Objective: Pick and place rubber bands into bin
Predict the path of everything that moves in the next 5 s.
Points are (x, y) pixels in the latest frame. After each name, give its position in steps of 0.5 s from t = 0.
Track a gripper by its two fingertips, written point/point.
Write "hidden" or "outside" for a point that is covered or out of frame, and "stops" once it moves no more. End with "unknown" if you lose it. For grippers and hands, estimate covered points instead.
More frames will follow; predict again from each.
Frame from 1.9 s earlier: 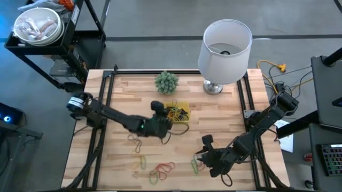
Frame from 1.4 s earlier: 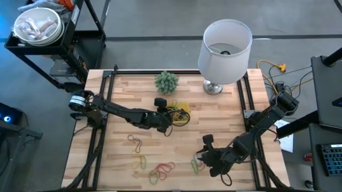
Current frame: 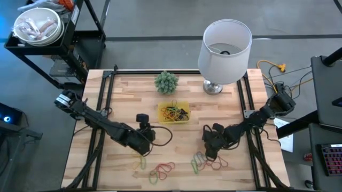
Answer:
robot's left gripper: (155, 127)/(155, 132) (155, 127)/(155, 133) (155, 127)/(155, 133) (155, 128)/(155, 133) (154, 128)/(154, 133) (148, 128)/(149, 133) (147, 127)/(147, 132) (147, 127)/(147, 132) (147, 127)/(147, 132) (147, 127)/(147, 132) (141, 135)/(141, 140)
robot's right gripper: (208, 144)/(209, 140) (208, 141)/(208, 141) (199, 134)/(199, 134) (190, 124)/(190, 124) (188, 107)/(188, 107) (188, 101)/(188, 101) (182, 102)/(182, 102) (179, 103)/(179, 103) (177, 106)/(177, 106) (176, 112)/(176, 110) (180, 116)/(180, 114)

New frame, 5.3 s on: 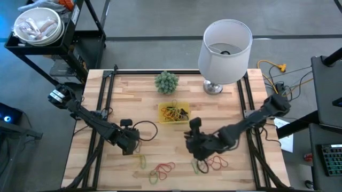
brown rubber band: (135, 143) (135, 143) (135, 143) (141, 133) (148, 122) (159, 113) (169, 113) stops
robot's left gripper: (135, 136)/(135, 141) (133, 136)/(133, 140) (133, 137)/(133, 139) (141, 131)/(141, 131) (150, 116)/(150, 116) (162, 111)/(162, 111) (167, 110)/(167, 110) (168, 106)/(168, 111) (163, 118)/(163, 124) (156, 131)/(156, 137) (155, 134)/(155, 140)
robot's right gripper: (185, 135)/(184, 133) (191, 149)/(191, 147) (194, 153)/(193, 150) (196, 153)/(196, 150) (196, 153)/(196, 151) (195, 154)/(195, 152) (195, 154)/(195, 152) (196, 153)/(196, 151) (202, 154)/(202, 152) (201, 156)/(201, 152) (200, 156)/(200, 150)

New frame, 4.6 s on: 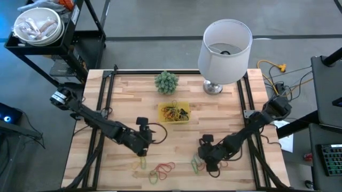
blue-grey rubber band: (200, 158) (200, 158) (200, 158) hidden hidden hidden (176, 113) stops
robot's left gripper: (156, 132)/(156, 139) (155, 133)/(155, 140) (155, 133)/(155, 140) (155, 133)/(154, 140) (154, 133)/(154, 140) (154, 133)/(154, 140) (153, 133)/(153, 140) (145, 144)/(144, 151) (139, 149)/(138, 155) (140, 152)/(139, 158) (140, 153)/(140, 157)
robot's right gripper: (201, 157)/(200, 152) (200, 155)/(199, 149) (198, 150)/(198, 150) (187, 141)/(187, 141) (181, 120)/(181, 120) (181, 106)/(181, 106) (180, 115)/(180, 112) (180, 126)/(180, 121) (187, 148)/(185, 143) (190, 152)/(189, 148) (191, 150)/(191, 148)

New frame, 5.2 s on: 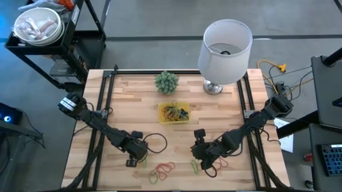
light green rubber band: (144, 161) (142, 158) hidden hidden hidden hidden (141, 152) hidden (141, 152) stops
robot's left gripper: (139, 154)/(139, 155) (135, 150)/(135, 150) (139, 146)/(139, 146) (138, 146)/(138, 147) (136, 145)/(135, 148) (136, 145)/(136, 145) (137, 138)/(137, 138) (145, 127)/(145, 127) (154, 110)/(154, 110) (166, 102)/(166, 102) (170, 102)/(170, 102)

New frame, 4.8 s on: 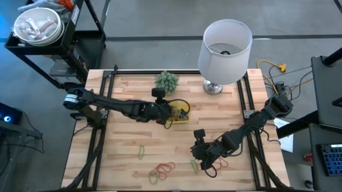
robot's left gripper: (169, 101)/(169, 101) (169, 103)/(169, 103) (170, 104)/(170, 105) (167, 105)/(167, 110) (171, 120)/(171, 125) (166, 127)/(165, 132) (163, 139)/(162, 144) stops
robot's right gripper: (191, 151)/(191, 148) (191, 151)/(191, 148) (191, 151)/(191, 148) (192, 150)/(191, 148) (190, 150)/(190, 148) (191, 168)/(190, 166) (198, 173)/(197, 171) (197, 176)/(196, 173) (198, 174)/(197, 169) (197, 175)/(196, 171) (197, 174)/(196, 174)

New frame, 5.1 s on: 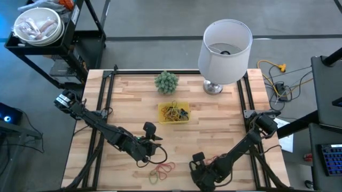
green rubber band: (194, 166) (188, 162) (181, 144) hidden hidden hidden hidden (181, 113) stops
robot's left gripper: (162, 139)/(161, 144) (162, 139)/(161, 144) (162, 139)/(161, 144) (156, 136)/(156, 141) (151, 131)/(151, 136) (146, 128)/(147, 133) (145, 140)/(145, 144) (143, 143)/(142, 147) (141, 142)/(141, 147) (141, 145)/(141, 145) (155, 125)/(155, 125)
robot's right gripper: (196, 173)/(196, 173) (190, 166)/(190, 166) (181, 145)/(181, 145) (176, 116)/(176, 116) (179, 111)/(179, 110) (180, 112)/(181, 107) (193, 136)/(192, 131) (205, 155)/(204, 151) stops

